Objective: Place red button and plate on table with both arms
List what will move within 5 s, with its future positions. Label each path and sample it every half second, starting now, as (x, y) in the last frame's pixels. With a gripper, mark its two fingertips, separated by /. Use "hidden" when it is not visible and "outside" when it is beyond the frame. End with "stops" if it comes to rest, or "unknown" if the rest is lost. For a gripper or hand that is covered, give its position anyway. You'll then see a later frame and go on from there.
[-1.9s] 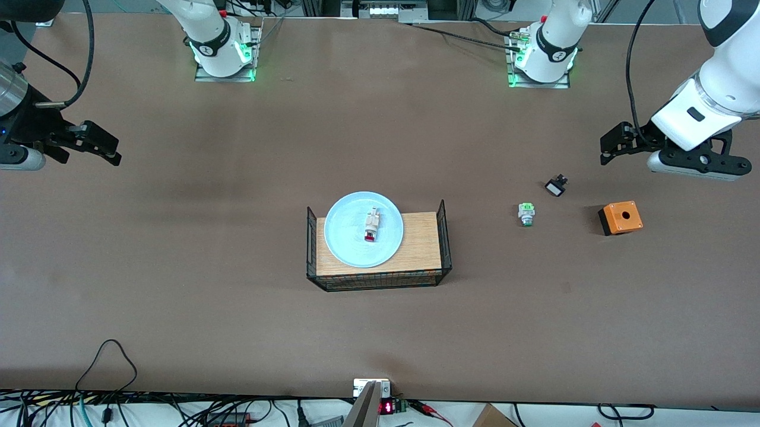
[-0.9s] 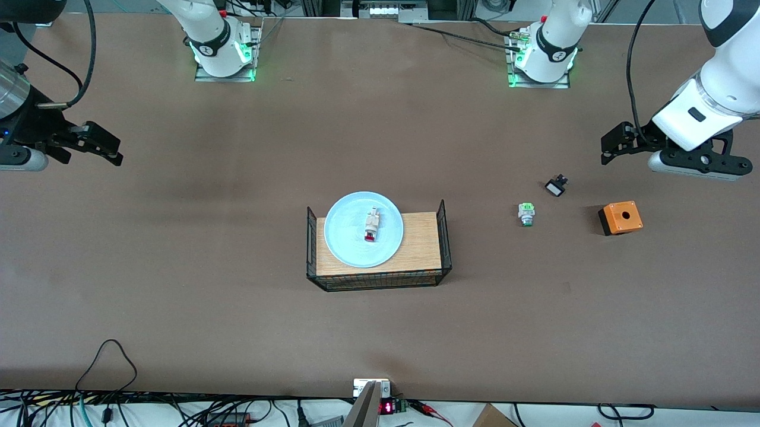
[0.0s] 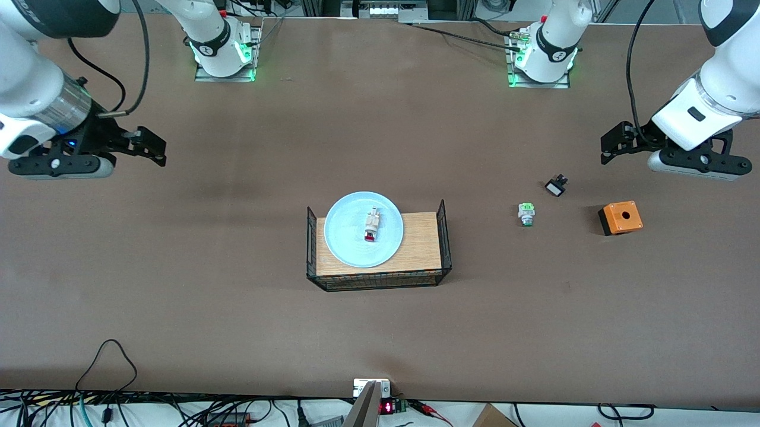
robot's left gripper: (603, 161)/(650, 167) (603, 160)/(650, 167) (603, 159)/(649, 166) (603, 159)/(649, 165) (602, 158)/(648, 165) (491, 130)/(535, 143) (383, 153)/(424, 163) (346, 182)/(384, 188) (350, 216)/(387, 216) (356, 227)/(378, 227) (367, 223)/(380, 222)
robot's right gripper: (117, 164)/(162, 163) (148, 177)/(191, 170) (158, 189)/(199, 181) (172, 196)/(211, 186) (177, 198)/(215, 187) (174, 201)/(212, 190) (170, 202)/(208, 191) (169, 203)/(207, 192) (179, 203)/(215, 192) (194, 201)/(231, 192) (222, 201)/(260, 188)

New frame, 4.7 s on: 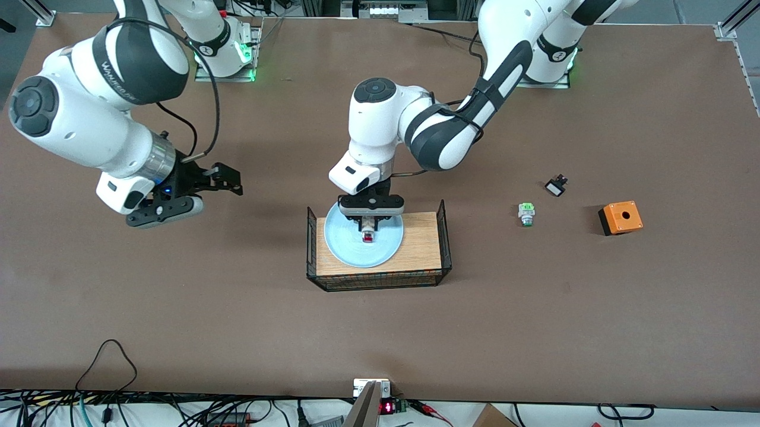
red push button: (369, 224) (382, 210) (441, 192) hidden hidden hidden (572, 243) stops
light blue plate: (363, 229) (363, 229) (363, 229) (363, 229) (361, 232) (360, 235) (354, 233) (360, 220) (344, 213) (277, 217) (211, 222)
robot's left gripper: (360, 228)/(374, 228) (372, 209)/(386, 208) (447, 193)/(463, 194) (534, 227)/(550, 231) (566, 250)/(580, 255) (565, 245)/(576, 250) (562, 244)/(588, 256) (573, 229)/(611, 244) (576, 203)/(621, 215) (582, 181)/(630, 190) (599, 169)/(643, 174)
robot's right gripper: (203, 202)/(240, 192) (235, 199)/(273, 185) (274, 182)/(312, 162) (318, 187)/(348, 164) (351, 209)/(372, 185) (356, 211)/(370, 195) (369, 202)/(370, 201) (383, 189)/(383, 188) (386, 174)/(386, 173) (330, 160)/(331, 160) (228, 182)/(229, 181)

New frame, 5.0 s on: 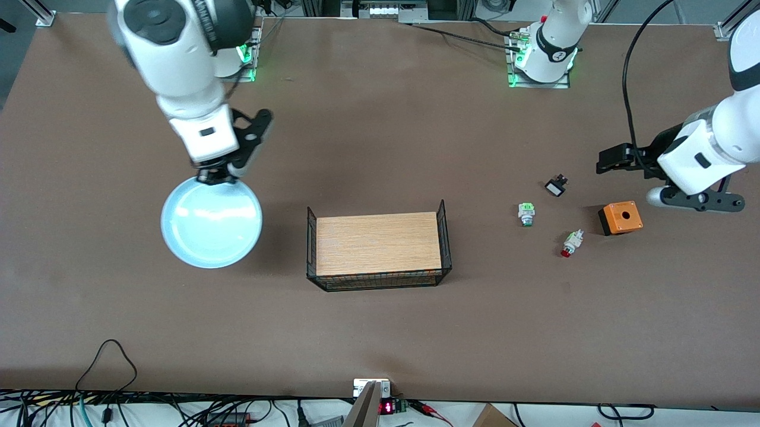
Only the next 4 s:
light blue plate: (211, 222) (188, 237) (188, 239) (187, 228) (195, 219) stops
robot's left gripper: (599, 169)/(643, 174) (599, 156)/(643, 161) stops
robot's right gripper: (229, 182)/(230, 181) (201, 200)/(201, 199) (200, 207)/(201, 206) (209, 201)/(209, 200) (218, 198)/(219, 197) (206, 204)/(227, 192) (187, 201)/(220, 192) (156, 190)/(194, 186) (125, 175)/(168, 171)

